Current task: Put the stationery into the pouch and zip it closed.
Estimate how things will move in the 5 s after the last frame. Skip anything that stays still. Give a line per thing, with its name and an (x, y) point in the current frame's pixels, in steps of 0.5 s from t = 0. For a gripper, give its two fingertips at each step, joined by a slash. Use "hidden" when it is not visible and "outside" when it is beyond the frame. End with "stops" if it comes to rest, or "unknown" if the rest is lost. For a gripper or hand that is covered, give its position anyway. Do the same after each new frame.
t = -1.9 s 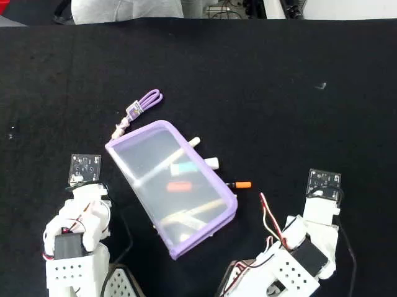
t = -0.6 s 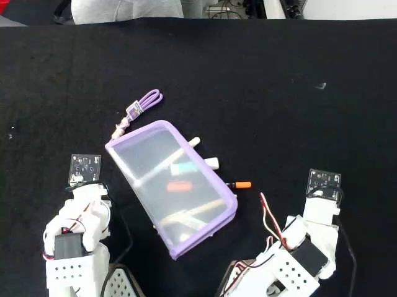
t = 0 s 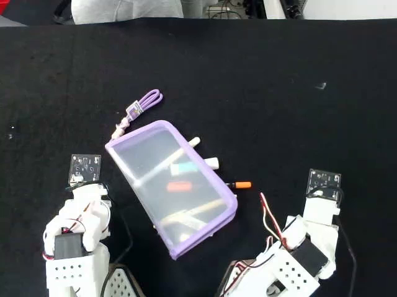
right gripper: (301, 212)/(309, 213) (301, 212)/(309, 213) (301, 212)/(309, 213) (301, 212)/(309, 213) (301, 212)/(309, 213) (301, 212)/(309, 213) (301, 212)/(309, 213) (297, 205)/(304, 207) (285, 177)/(292, 177) (261, 115)/(269, 114) (247, 88)/(256, 86)

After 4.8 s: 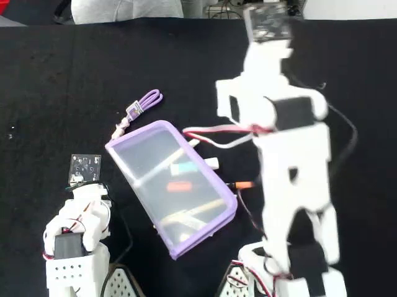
purple translucent zipper pouch: (172, 186) (172, 186) (172, 186) (172, 186) (172, 185) (173, 185) (174, 185) (175, 184) (188, 188) (203, 193) (219, 197)
left gripper: (87, 199)/(94, 200) (97, 198)/(106, 200) (107, 197)/(117, 199) (108, 185)/(122, 189) (96, 159)/(117, 165) (89, 144)/(111, 150) (97, 144)/(116, 148) (105, 144)/(121, 145) (127, 138)/(141, 140) (152, 130)/(165, 134) (177, 123)/(189, 128)
right gripper: (247, 77)/(256, 76) (247, 103)/(257, 101) (248, 128)/(257, 126) (252, 143)/(262, 141) (261, 141)/(270, 140) (260, 141)/(270, 140) (260, 142)/(270, 140) (260, 142)/(270, 141) (264, 139)/(275, 138) (270, 135)/(281, 135) (275, 131)/(288, 131)

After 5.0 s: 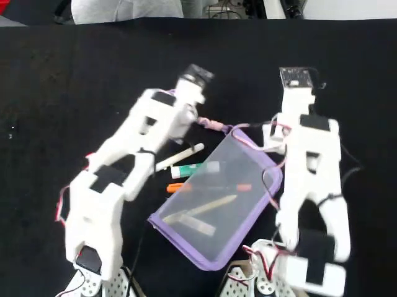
purple translucent zipper pouch: (219, 197) (219, 199) (217, 201) (215, 202) (212, 203) (212, 204) (212, 204) (212, 204) (222, 178) (232, 153) (243, 114)
green and white glue stick: (195, 170) (195, 170) (193, 171) (190, 172) (186, 172) stops
left gripper: (177, 123)/(189, 128) (122, 112)/(135, 114) (88, 106)/(102, 105) (88, 106)/(102, 104) stops
right gripper: (275, 131)/(288, 131) (248, 126)/(259, 121) (227, 123)/(239, 115) (218, 123)/(232, 114) (210, 124)/(225, 113) (206, 124)/(220, 114) (205, 125)/(216, 116) (205, 125)/(212, 119) (225, 94)/(233, 89) (246, 63)/(253, 60) (259, 35)/(267, 33)

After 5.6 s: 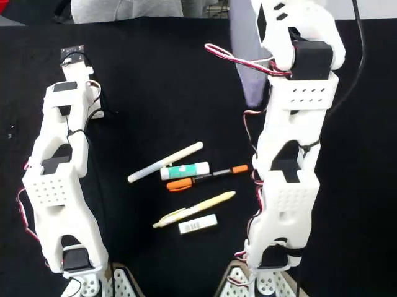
purple translucent zipper pouch: (256, 43) (286, 60) (331, 52) (331, 61) (308, 64) (264, 58) (228, 63) (223, 71) (218, 79) (218, 82) (217, 83)
left gripper: (86, 101)/(100, 100) (86, 101)/(100, 100) (86, 101)/(100, 100) (86, 101)/(100, 100) (87, 101)/(100, 100) (87, 101)/(101, 100) (87, 101)/(101, 100) (87, 101)/(101, 100) (87, 101)/(101, 100) (93, 105)/(114, 105) (102, 110)/(132, 111)
right gripper: (263, 7)/(270, 6) (317, 21)/(324, 21) (376, 39)/(384, 40) (365, 53)/(372, 52) (325, 52)/(332, 50) (259, 41)/(266, 40) (212, 47)/(219, 44) (211, 59)/(218, 56) (210, 71)/(217, 68) (203, 79)/(211, 77) (195, 86)/(203, 84)

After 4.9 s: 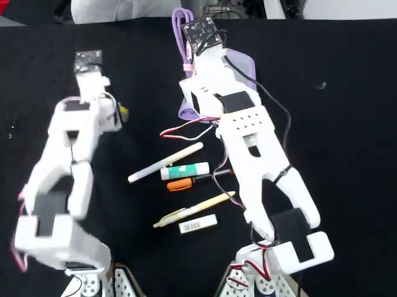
purple translucent zipper pouch: (218, 83) (213, 84) (208, 85) (207, 88) (207, 92) (208, 95) (210, 94) (211, 93) (212, 92) (212, 92) (209, 89)
left gripper: (99, 109)/(128, 110) (114, 113)/(147, 117) (129, 118)/(166, 125) (131, 119)/(169, 127) (131, 120)/(169, 127) (132, 120)/(170, 128) (132, 118)/(173, 125) (139, 122)/(177, 128) (146, 123)/(181, 131) (148, 119)/(184, 129) (149, 114)/(173, 122)
right gripper: (197, 85)/(205, 83) (187, 89)/(195, 86) (178, 93)/(185, 90) (176, 97)/(183, 93) (176, 101)/(183, 97) (176, 104)/(184, 99) (180, 102)/(187, 98) (182, 101)/(190, 97) (183, 102)/(190, 98) (183, 104)/(190, 100) (188, 104)/(196, 101)

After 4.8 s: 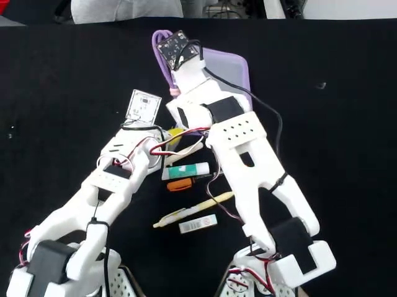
purple translucent zipper pouch: (214, 90) (202, 87) (198, 82) (204, 83) (209, 85) (211, 83) (212, 81) (213, 79) (179, 83) (111, 81) (61, 86)
left gripper: (150, 116)/(183, 129) (148, 110)/(158, 111) (143, 108)/(151, 110) (143, 109)/(165, 112) (144, 111)/(178, 115) (150, 106)/(180, 110) (157, 99)/(179, 102) (164, 93)/(178, 94) (136, 85)/(147, 86) (66, 85)/(75, 83) (17, 92)/(25, 88)
right gripper: (184, 105)/(191, 101) (195, 104)/(202, 100) (246, 85)/(253, 83) (250, 84)/(258, 82) (255, 83)/(262, 81) (256, 85)/(265, 82) (257, 87)/(267, 84) (258, 89)/(269, 85) (258, 94)/(273, 87) (236, 109)/(251, 102) (200, 129)/(212, 119)

